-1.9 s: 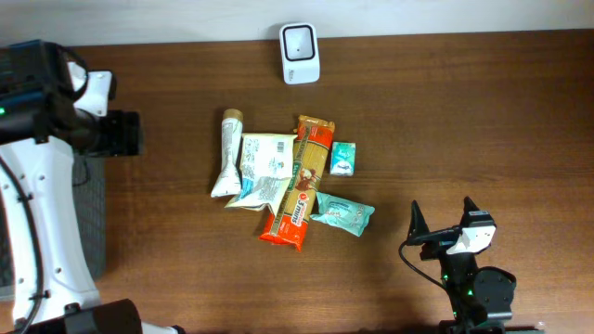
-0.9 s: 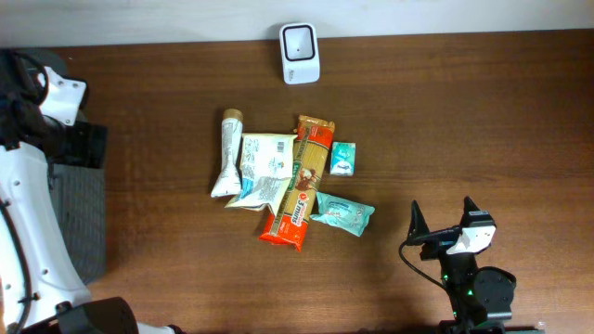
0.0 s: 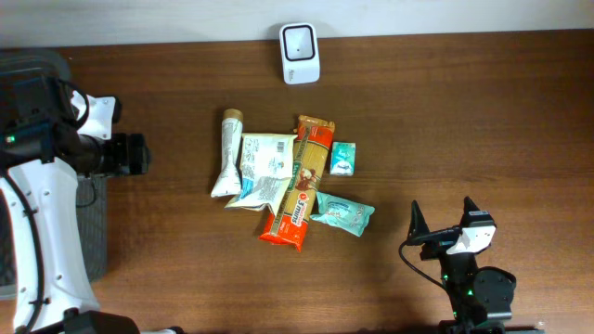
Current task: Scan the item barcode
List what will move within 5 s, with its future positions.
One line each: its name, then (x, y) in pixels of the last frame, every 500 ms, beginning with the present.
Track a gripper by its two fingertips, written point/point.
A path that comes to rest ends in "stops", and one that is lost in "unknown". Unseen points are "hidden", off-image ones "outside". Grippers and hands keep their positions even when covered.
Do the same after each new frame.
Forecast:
white tube with gold cap: (228, 155) (228, 155) (228, 155) (228, 155) (228, 155) (228, 155) (228, 155) (228, 155) (228, 155) (231, 156) (241, 132)
grey plastic basket: (42, 172) (30, 173) (20, 174) stops
robot's left gripper: (107, 160)/(150, 156) (65, 144)/(119, 153) (100, 99)/(152, 102) (96, 89)/(148, 88) stops
robot's right gripper: (416, 202)/(464, 198) (416, 202)/(464, 198) (416, 202)/(464, 198) (418, 201)/(466, 198) (416, 191)/(465, 183) (397, 138)/(441, 133) (305, 131)/(340, 119) (230, 111)/(261, 101) (218, 148)/(243, 145) (226, 161)/(241, 160) (241, 155)/(242, 155)

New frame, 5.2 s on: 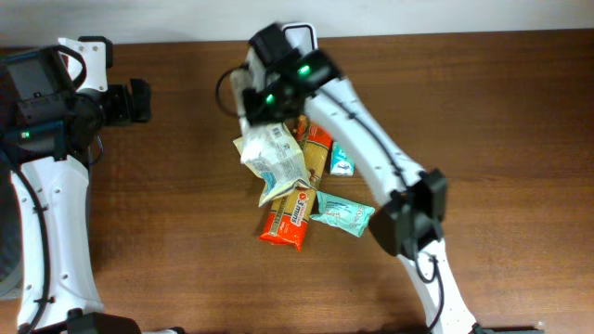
white tube with gold cap: (248, 116) (351, 126) (377, 137) (387, 141) (387, 139) (363, 125) (322, 101) (315, 53) (311, 25) (316, 31) (319, 33)
robot's right gripper: (252, 115)/(252, 115) (370, 120)/(370, 120) (370, 138)/(386, 139) (395, 143)/(412, 149) (380, 164)/(381, 165) (375, 128)/(375, 128) (326, 129)/(327, 129) (325, 88)/(325, 87) (332, 27)/(332, 27) (335, 45)/(335, 45) (337, 44)/(337, 44)

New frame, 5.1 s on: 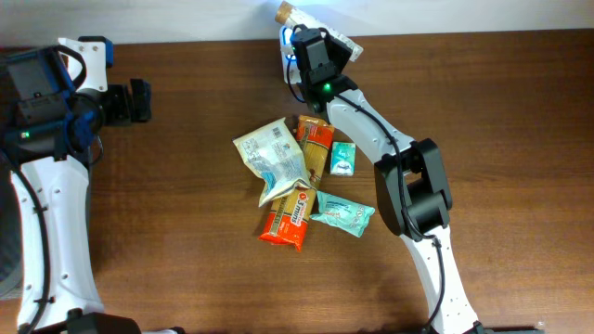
white tube with gold cap: (319, 32) (304, 31) (447, 102) (464, 133) (481, 163) stops
small teal tissue pack: (343, 159) (343, 159) (343, 159) (343, 159) (343, 159) (343, 159) (345, 158) (348, 158) (347, 158) (343, 127) (334, 77)
robot's right gripper: (338, 44)/(338, 44) (331, 56)/(332, 56) (450, 125)/(450, 125) (456, 170)/(486, 170) (374, 117)/(392, 120) (329, 155)/(340, 156) (337, 165)/(346, 166) (347, 150)/(362, 152) (352, 164)/(359, 165) (344, 138)/(344, 138) (349, 94)/(349, 94)

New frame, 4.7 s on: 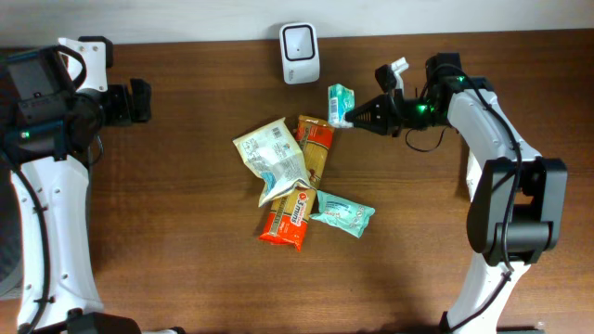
small teal tissue pack: (341, 106) (329, 58) (317, 9) (292, 68) hidden (299, 20) (300, 27) (299, 37) (393, 48) (443, 132) (453, 148)
robot's right gripper: (347, 117)/(347, 117) (352, 66)/(352, 66) (321, 20)/(321, 20) (298, 80)/(298, 80) (324, 2)/(324, 2) (306, 19)/(306, 19) (309, 30)/(309, 29) (301, 42)/(301, 42) (410, 63)/(411, 63) (452, 142)/(477, 145) (392, 147)/(416, 147)

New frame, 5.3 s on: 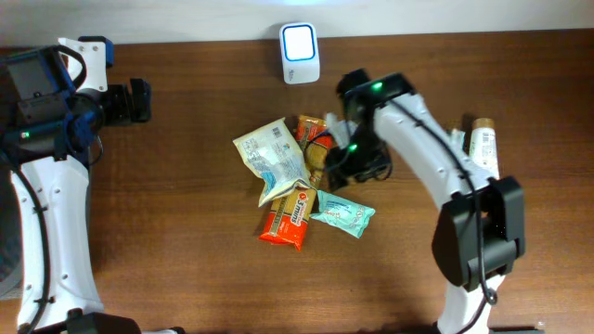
teal wipes packet: (343, 214) (343, 214) (342, 216) (365, 210) (365, 210) (366, 211) (357, 209) (342, 206) stops
robot's right gripper: (332, 189)/(354, 181) (334, 207)/(338, 207) (332, 208)/(336, 208) (369, 178)/(381, 179) (333, 212)/(352, 199) (346, 210)/(358, 198) (330, 181)/(335, 179) (357, 161)/(371, 161) (319, 191)/(338, 184) (318, 183)/(343, 175) (309, 206)/(330, 200)

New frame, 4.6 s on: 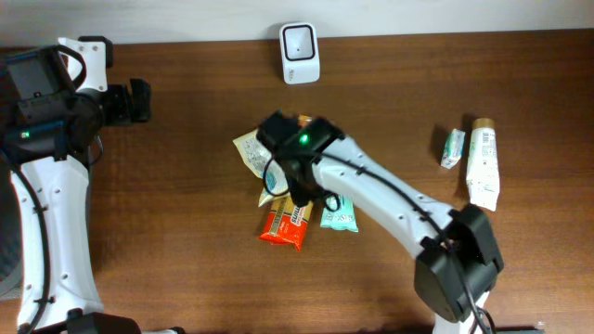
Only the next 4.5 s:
teal wipes packet: (339, 205) (338, 207) (337, 208) (352, 206) (357, 201) (357, 199) (359, 204) (337, 182) (349, 182) (362, 173)
robot's right gripper: (309, 196)/(333, 188) (311, 207)/(331, 201) (320, 213)/(339, 204) (347, 212)/(347, 212) (334, 176)/(346, 173) (327, 193)/(350, 179) (346, 199)/(353, 193) (331, 170)/(331, 170) (347, 171)/(360, 171) (354, 148)/(369, 145)

